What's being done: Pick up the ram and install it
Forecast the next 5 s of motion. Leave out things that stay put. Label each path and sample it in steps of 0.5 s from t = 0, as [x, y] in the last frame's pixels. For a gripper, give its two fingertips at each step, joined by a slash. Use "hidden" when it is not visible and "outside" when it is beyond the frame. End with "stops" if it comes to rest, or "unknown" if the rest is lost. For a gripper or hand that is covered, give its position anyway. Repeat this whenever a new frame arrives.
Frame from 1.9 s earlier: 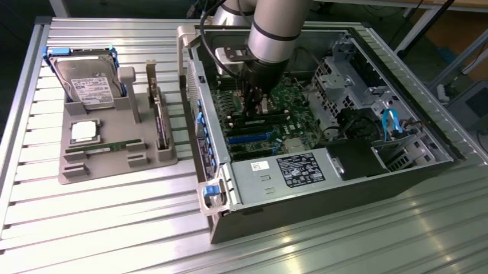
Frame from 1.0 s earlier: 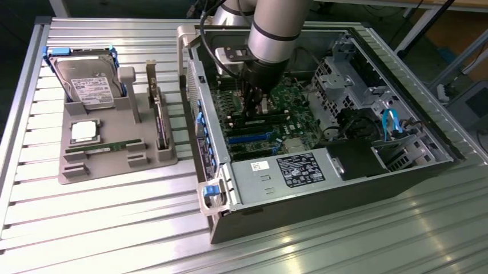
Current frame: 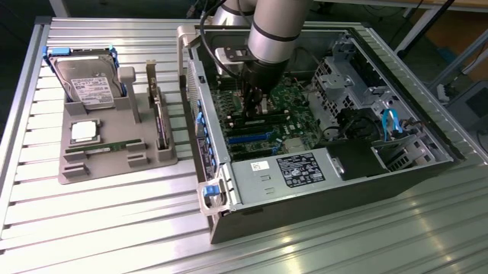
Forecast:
gripper: [233, 125]/[233, 125] [233, 125]/[233, 125] [233, 125]/[233, 126] [233, 125]/[233, 126] [233, 124]/[233, 124] [235, 118]/[235, 118] [236, 115]/[236, 115] [237, 112]/[237, 112] [238, 107]/[238, 107] [239, 103]/[239, 103] [241, 97]/[241, 97]

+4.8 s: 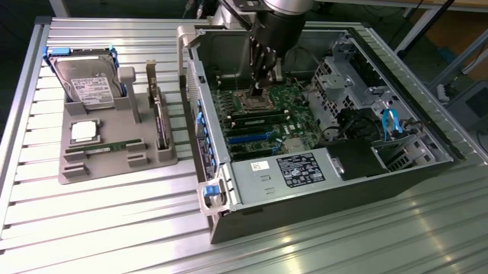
gripper: [240, 100]/[240, 100] [242, 91]/[242, 92] [243, 88]/[243, 88] [244, 88]/[244, 88] [250, 88]/[250, 88] [256, 87]/[256, 87] [262, 87]/[262, 87] [267, 87]/[268, 87] stops

